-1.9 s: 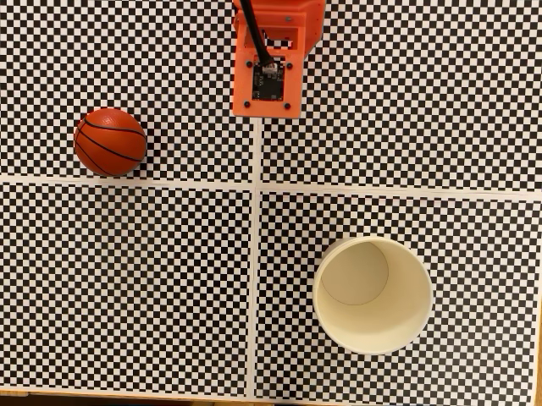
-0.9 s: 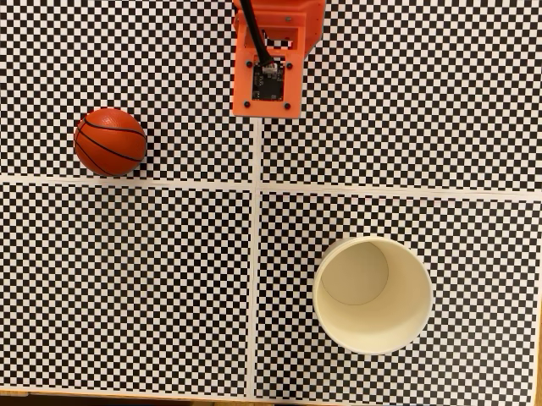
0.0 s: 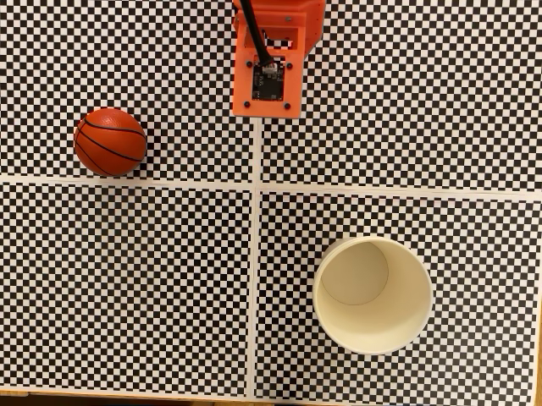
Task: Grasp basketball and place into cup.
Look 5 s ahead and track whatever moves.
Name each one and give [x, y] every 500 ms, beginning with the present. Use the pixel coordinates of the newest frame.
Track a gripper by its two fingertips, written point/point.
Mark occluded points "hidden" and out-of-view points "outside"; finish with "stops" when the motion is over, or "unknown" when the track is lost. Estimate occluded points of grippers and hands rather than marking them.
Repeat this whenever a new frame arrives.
orange robot gripper: [263, 91]/[274, 92] [263, 91]/[274, 92] [263, 91]/[274, 92] [263, 91]/[275, 92] [258, 90]/[270, 92] [240, 81]/[252, 84] [218, 83]/[232, 90] [170, 94]/[184, 103] [121, 104]/[135, 116] [104, 105]/[129, 133] [93, 104]/[134, 151]

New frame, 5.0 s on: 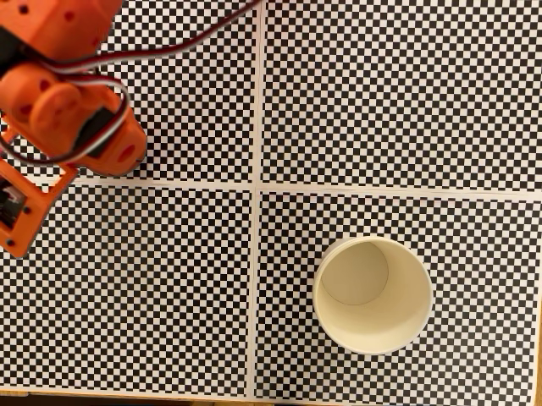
small orange basketball: [110, 141] [110, 141] [110, 141] [110, 141] [110, 142] [111, 143] [112, 143] [116, 157] [124, 179] [131, 200] [159, 243]
orange robot gripper: [93, 104]/[134, 151] [93, 105]/[135, 157] [92, 105]/[136, 163] [92, 106]/[137, 164] [92, 109]/[137, 164] [93, 114]/[136, 165] [93, 120]/[135, 165] [95, 135]/[140, 179] [98, 157]/[149, 201] [102, 178]/[158, 223] [123, 222]/[190, 264]

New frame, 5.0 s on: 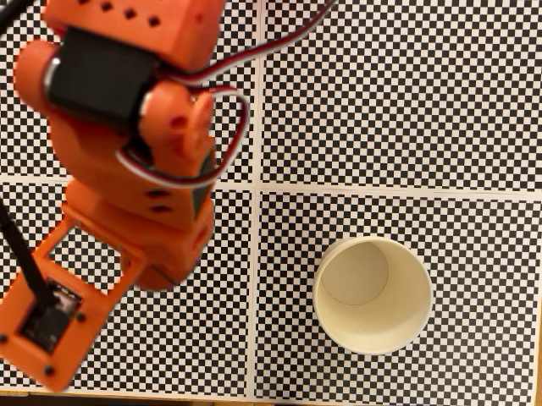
small orange basketball: [159, 243] [188, 279] [254, 287] [310, 303] [351, 314] [365, 316] [373, 316] [371, 295] [366, 284] [360, 286] [359, 286]
orange robot gripper: [123, 222]/[190, 264] [147, 263]/[224, 296] [212, 279]/[293, 298] [266, 299]/[349, 311] [307, 310]/[391, 320] [321, 312]/[406, 322] [329, 313]/[414, 322] [326, 302]/[428, 320] [324, 297]/[428, 319] [297, 301]/[379, 321] [251, 286]/[308, 302]

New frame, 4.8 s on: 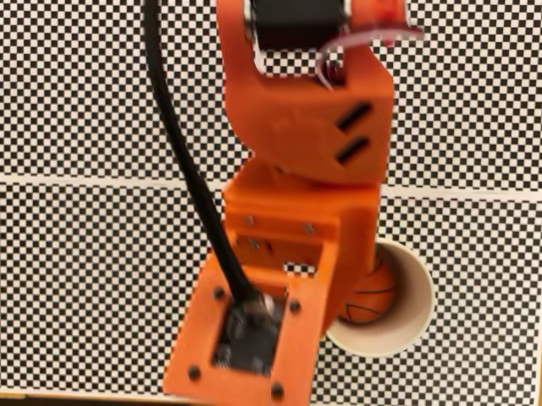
orange robot gripper: [258, 305]/[322, 325] [239, 256]/[287, 268] [221, 206]/[252, 212] [230, 183]/[257, 186] [247, 166]/[272, 168] [266, 113]/[286, 118] [266, 100]/[284, 102] [266, 91]/[282, 93] stops

